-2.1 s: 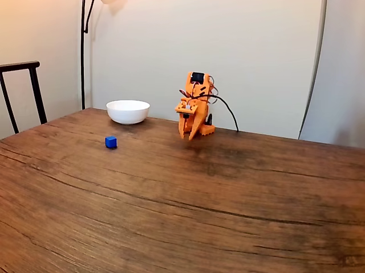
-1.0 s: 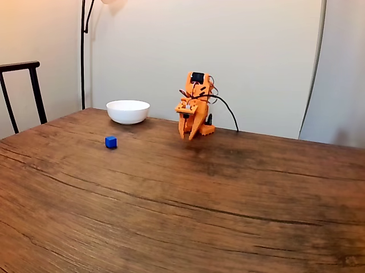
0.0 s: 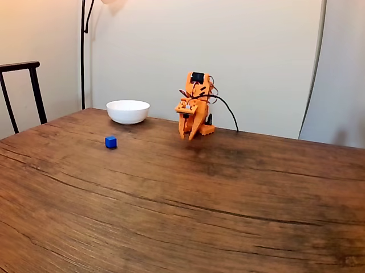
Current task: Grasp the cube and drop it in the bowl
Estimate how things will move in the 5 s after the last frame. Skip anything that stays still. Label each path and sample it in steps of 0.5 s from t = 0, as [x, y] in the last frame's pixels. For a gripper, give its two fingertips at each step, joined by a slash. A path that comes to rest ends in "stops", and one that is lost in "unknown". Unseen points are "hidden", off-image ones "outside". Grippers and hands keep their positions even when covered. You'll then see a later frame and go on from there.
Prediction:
gripper: [188, 136]/[184, 135] [188, 136]/[184, 135] [185, 136]/[180, 135] [176, 134]/[172, 133] [166, 131]/[162, 129] [156, 127]/[154, 126] [153, 120]/[152, 119] [144, 93]/[144, 93] [120, 87]/[120, 87] [101, 101]/[102, 100] [104, 108]/[104, 107]

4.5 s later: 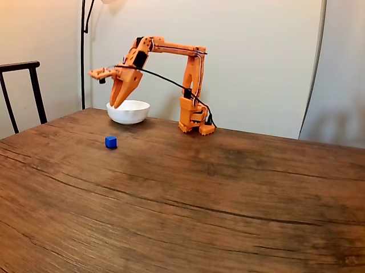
blue cube: [111, 142] [111, 142] [111, 142] [111, 142] [111, 142] [111, 142] [111, 142] [112, 143] [113, 143] [113, 143] [114, 130]
gripper: [101, 101]/[102, 100] [104, 108]/[104, 107] [102, 119]/[98, 115] [107, 125]/[99, 120] [103, 131]/[98, 125] [104, 146]/[98, 139] [103, 147]/[99, 142] [103, 148]/[100, 143] [102, 147]/[100, 144] [101, 146]/[101, 144] [101, 138]/[101, 136]

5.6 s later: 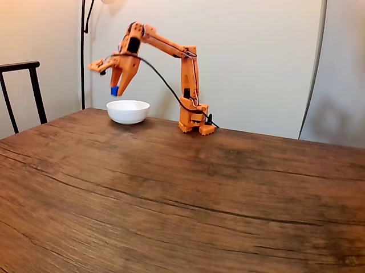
blue cube: [115, 91] [129, 83] [136, 90] [133, 92] [128, 103] [125, 110] hidden hidden hidden hidden hidden
gripper: [103, 91]/[105, 91] [119, 80]/[122, 81] [124, 86]/[127, 88] [122, 86]/[127, 88] [120, 96]/[127, 100] [117, 94]/[129, 99] [116, 83]/[120, 86] [138, 74]/[138, 75] [167, 70]/[166, 70] [190, 67]/[189, 67] [194, 84]/[192, 85]

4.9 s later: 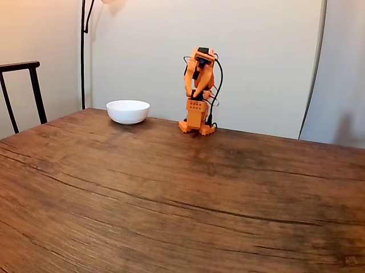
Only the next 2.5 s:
gripper: [194, 83]/[192, 84] [192, 85]/[190, 86] [187, 107]/[186, 107] [186, 127]/[184, 127] [187, 136]/[186, 135] [188, 136]/[186, 136]

